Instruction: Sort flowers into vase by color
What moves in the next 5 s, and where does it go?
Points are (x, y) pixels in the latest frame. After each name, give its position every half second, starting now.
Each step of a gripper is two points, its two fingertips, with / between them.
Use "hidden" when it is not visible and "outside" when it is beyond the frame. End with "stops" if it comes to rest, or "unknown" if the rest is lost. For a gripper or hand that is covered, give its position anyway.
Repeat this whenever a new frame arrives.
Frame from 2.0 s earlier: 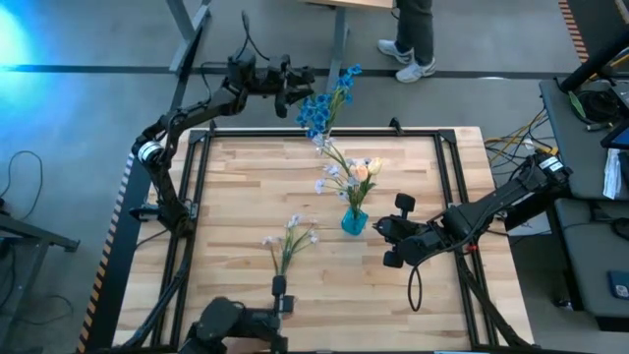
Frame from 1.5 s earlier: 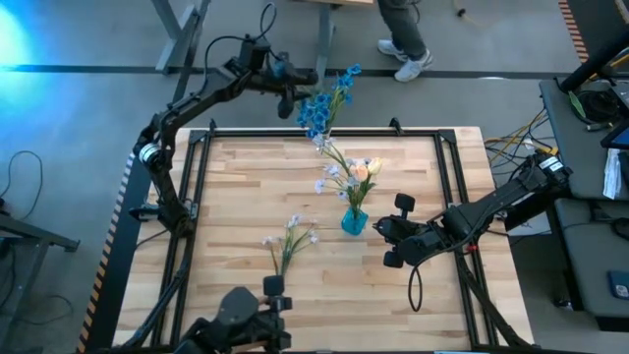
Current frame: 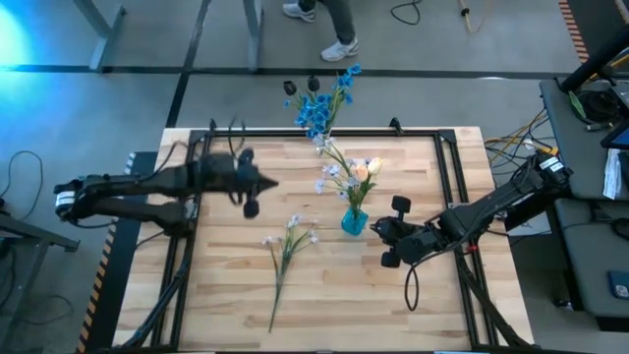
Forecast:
white flower sprig with green stem: (287, 256) (287, 256) (287, 256) (288, 256) (287, 255) (286, 254) (298, 267) (294, 257) (317, 256) (331, 260) (327, 255)
robot's left gripper: (279, 183)/(279, 183) (266, 241)/(266, 241) (279, 261)/(282, 267) (281, 260)/(285, 267) (281, 264)/(283, 266) (277, 261)/(277, 262) (288, 275)/(288, 276) (291, 262)/(291, 262) (312, 257)/(312, 257) (322, 259)/(322, 259) (320, 255)/(319, 258)
robot's right gripper: (371, 227)/(371, 227) (370, 227)/(370, 227) (370, 227)/(370, 227) (370, 229)/(370, 229) (370, 231)/(370, 230) (363, 236)/(363, 235) (360, 254)/(360, 245) (345, 265)/(346, 249) (325, 260)/(327, 244) (319, 262)/(319, 248) (318, 253)/(318, 252)

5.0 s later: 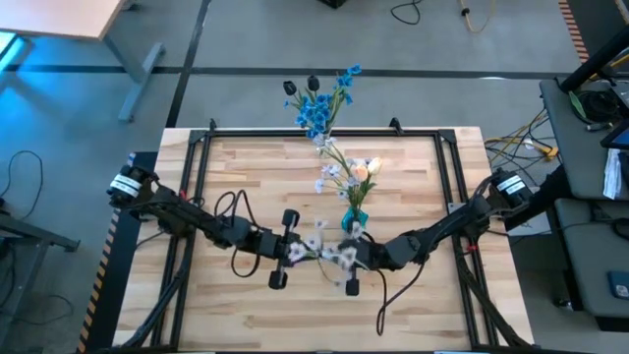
white flower sprig with green stem: (327, 255) (362, 222) (362, 208) (362, 208) (361, 210) (358, 214) (355, 217) stops
robot's left gripper: (320, 255)/(319, 258) (298, 239)/(297, 250) (296, 238)/(294, 249) (296, 238)/(294, 249) (296, 238)/(294, 249) (296, 238)/(294, 249) (297, 238)/(296, 248) (297, 238)/(295, 248) (293, 237)/(292, 247) (286, 228)/(286, 231) (279, 205)/(279, 205)
robot's right gripper: (318, 253)/(318, 252) (345, 219)/(345, 219) (350, 206)/(350, 206) (352, 203)/(352, 203) (353, 201)/(353, 201) (352, 205)/(354, 201) (351, 209)/(357, 199) (355, 213)/(362, 200) (365, 218)/(372, 203) (386, 210)/(387, 208) (385, 201)/(385, 201)

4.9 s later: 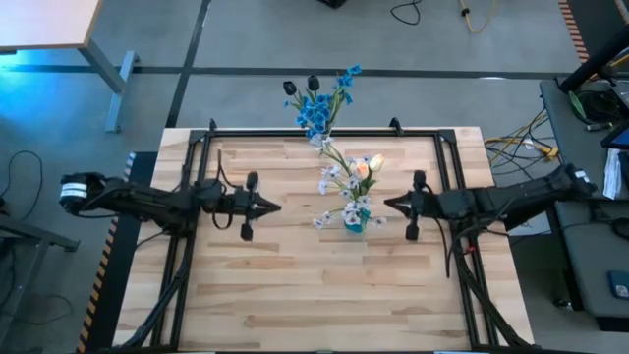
robot's left gripper: (282, 209)/(282, 209) (267, 202)/(267, 202) (261, 190)/(261, 190) (254, 182)/(254, 182) (245, 176)/(245, 176) stops
robot's right gripper: (384, 202)/(384, 202) (384, 199)/(384, 199) (389, 191)/(389, 190) (398, 179)/(398, 179) stops

